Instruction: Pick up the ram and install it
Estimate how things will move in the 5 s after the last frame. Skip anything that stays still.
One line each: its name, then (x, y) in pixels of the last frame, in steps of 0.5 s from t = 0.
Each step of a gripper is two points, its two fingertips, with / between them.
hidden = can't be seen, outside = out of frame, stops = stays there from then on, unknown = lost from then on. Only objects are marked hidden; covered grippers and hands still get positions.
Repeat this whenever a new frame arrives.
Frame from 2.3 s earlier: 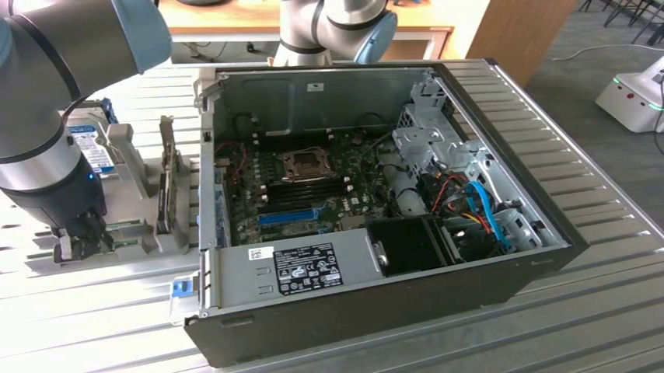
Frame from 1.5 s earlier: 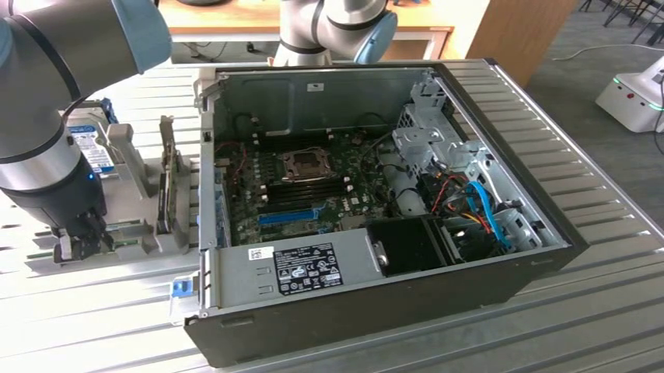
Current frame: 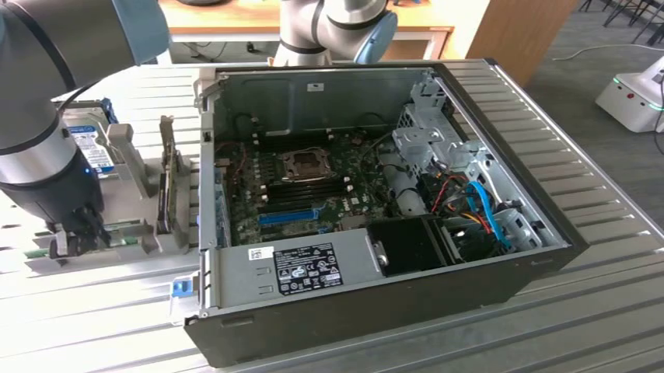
green RAM stick: (81, 249) (78, 246) (76, 243) (73, 240) (70, 236) (67, 232) (64, 228) (61, 224) (58, 221) (56, 218) (53, 214)
black robot gripper: (94, 247)/(95, 243) (92, 244)/(93, 241) (90, 241)/(91, 238) (88, 238)/(89, 234) (85, 234)/(86, 231) (83, 230)/(84, 227) (81, 226)/(82, 223) (78, 222)/(79, 219) (76, 219)/(77, 216) (74, 216)/(75, 212) (72, 212)/(73, 209)

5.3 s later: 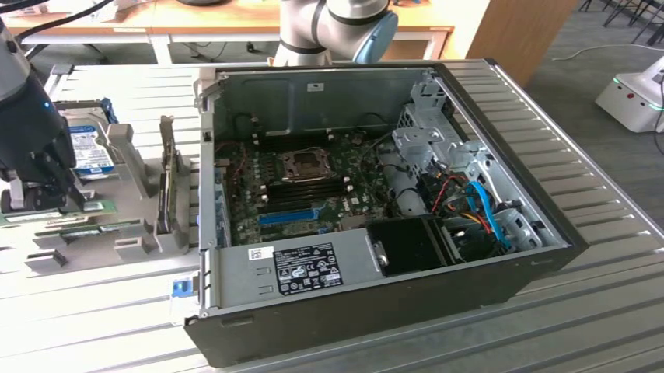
green RAM stick: (52, 212) (49, 208) (46, 203) (43, 198) (39, 193) (33, 186) (29, 181) (26, 176) (23, 171) (19, 167) (21, 166)
black robot gripper: (71, 210)/(72, 207) (67, 206)/(68, 203) (64, 202)/(65, 199) (61, 197)/(62, 194) (57, 192)/(58, 189) (51, 185)/(52, 182) (47, 180)/(48, 177) (43, 175)/(44, 172) (40, 171)/(41, 168) (36, 167)/(37, 164) (37, 166)/(38, 162)

